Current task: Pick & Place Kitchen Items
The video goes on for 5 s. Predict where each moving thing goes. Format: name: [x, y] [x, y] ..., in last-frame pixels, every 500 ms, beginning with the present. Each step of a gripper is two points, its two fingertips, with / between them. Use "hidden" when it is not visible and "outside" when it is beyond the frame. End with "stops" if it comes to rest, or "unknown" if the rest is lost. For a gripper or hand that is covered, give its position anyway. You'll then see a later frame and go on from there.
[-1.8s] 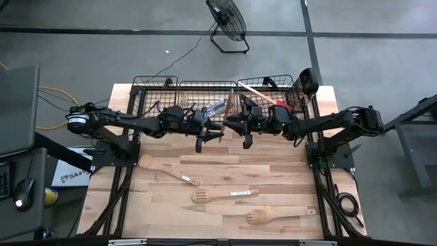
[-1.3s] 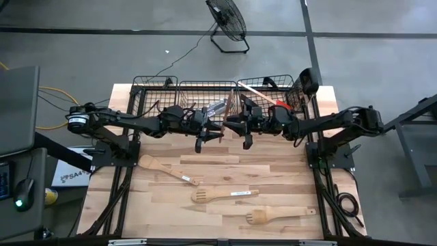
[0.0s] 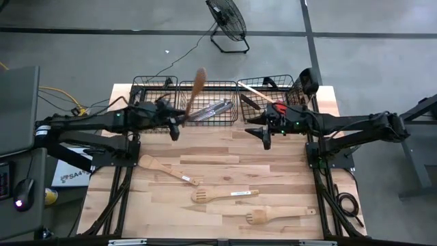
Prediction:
wooden spoon: [195, 93] [173, 87] [156, 83] [155, 85] [147, 82] [140, 76] [153, 83] [158, 92] [156, 95] [158, 99] [161, 103]
robot's left gripper: [188, 113]/[190, 116] [166, 107]/[169, 108] [168, 107]/[170, 107] [170, 106]/[170, 105] [161, 101]/[163, 101] [140, 101]/[144, 102] [143, 105]/[147, 106] [144, 108]/[147, 110] [141, 110]/[144, 112] [142, 111]/[145, 113] [141, 113]/[146, 116]
robot's right gripper: [245, 129]/[247, 122] [245, 130]/[247, 123] [245, 133]/[247, 125] [245, 130]/[247, 123] [246, 132]/[248, 125] [246, 131]/[248, 123] [251, 127]/[254, 119] [264, 122]/[268, 115] [270, 120]/[273, 113] stops

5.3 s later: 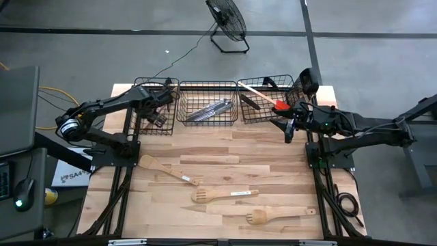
robot's left gripper: [144, 113]/[149, 116] [145, 108]/[149, 111] [150, 114]/[154, 118] [156, 117]/[159, 122] [162, 128]/[163, 134] [164, 137]/[165, 143] [167, 149]/[166, 155] [165, 156]/[163, 162] [167, 158]/[164, 166] [169, 165]/[166, 173] [174, 168]/[170, 176]

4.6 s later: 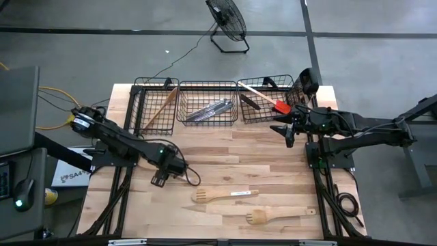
flat wooden spatula: [165, 169] [165, 169] [165, 169] [166, 169] [169, 158] [171, 139] [165, 116] [158, 105] [154, 102] [155, 103] [158, 105]
robot's left gripper: [171, 165]/[167, 173] [174, 168]/[170, 176] [173, 171]/[171, 174] [178, 171]/[177, 174] [185, 161]/[184, 165] [183, 129]/[184, 132] [173, 106]/[176, 109] [159, 90]/[162, 93] [155, 90]/[158, 92] [159, 91]/[161, 93] [155, 97]/[158, 99]

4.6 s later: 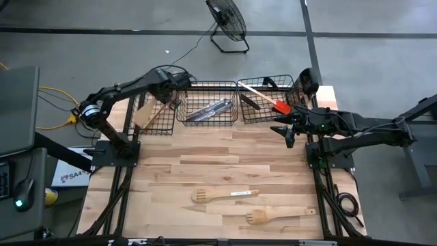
flat wooden spatula: [156, 104] [158, 106] [161, 108] stops
robot's left gripper: [158, 93]/[160, 95] [155, 99]/[157, 101] [157, 100]/[159, 102] [158, 100]/[158, 100] [155, 96]/[156, 96] [163, 97]/[163, 97] [188, 114]/[190, 119] [196, 125]/[197, 131] [192, 123]/[194, 129] [188, 123]/[190, 129] [188, 123]/[190, 129]
robot's right gripper: [270, 127]/[273, 120] [270, 127]/[273, 120] [270, 127]/[273, 120] [271, 127]/[274, 121] [271, 128]/[274, 121] [271, 128]/[274, 122] [271, 130]/[274, 124] [273, 142]/[273, 135] [277, 157]/[276, 150] [283, 182]/[282, 174] [290, 199]/[290, 191]

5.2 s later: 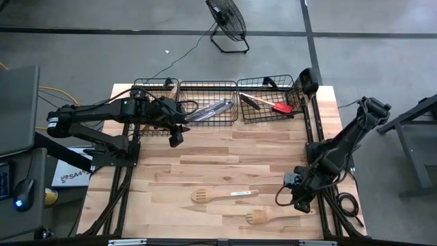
wooden fork: [276, 215] [276, 215] [276, 215] [276, 215] [276, 215] [275, 211] [274, 207] [274, 204] stops
robot's right gripper: [292, 202]/[292, 195] [289, 205]/[289, 198] [288, 212]/[286, 204] [289, 219]/[286, 210] [289, 218]/[287, 210] [287, 213]/[284, 205] [284, 196]/[282, 189] [284, 199]/[282, 192] [284, 200]/[283, 195] [285, 200]/[284, 197] [287, 202]/[286, 199]

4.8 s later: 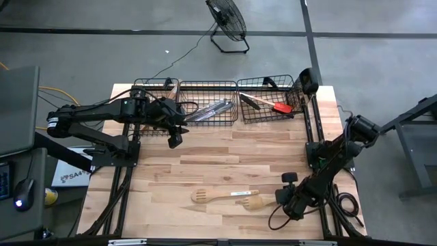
wooden fork: [272, 201] [277, 204] [275, 204] [271, 199] [260, 175] [250, 154] [236, 142] [227, 134] [222, 130] [220, 127] [219, 124]
robot's left gripper: [187, 125]/[188, 131] [187, 125]/[188, 131] [187, 124]/[189, 130] [188, 124]/[189, 130] [196, 123]/[197, 129] [206, 122]/[207, 128] [218, 127]/[217, 134] [225, 126]/[223, 137] [226, 124]/[224, 138] [227, 124]/[225, 138] [226, 124]/[226, 132]
robot's right gripper: [285, 201]/[285, 197] [291, 206]/[291, 203] [290, 208]/[290, 205] [284, 204]/[283, 201] [265, 177]/[266, 173] [254, 158]/[255, 155] [237, 144]/[238, 140] [228, 142]/[229, 138] [225, 138]/[226, 135] [222, 137]/[223, 133] [222, 135]/[223, 132]

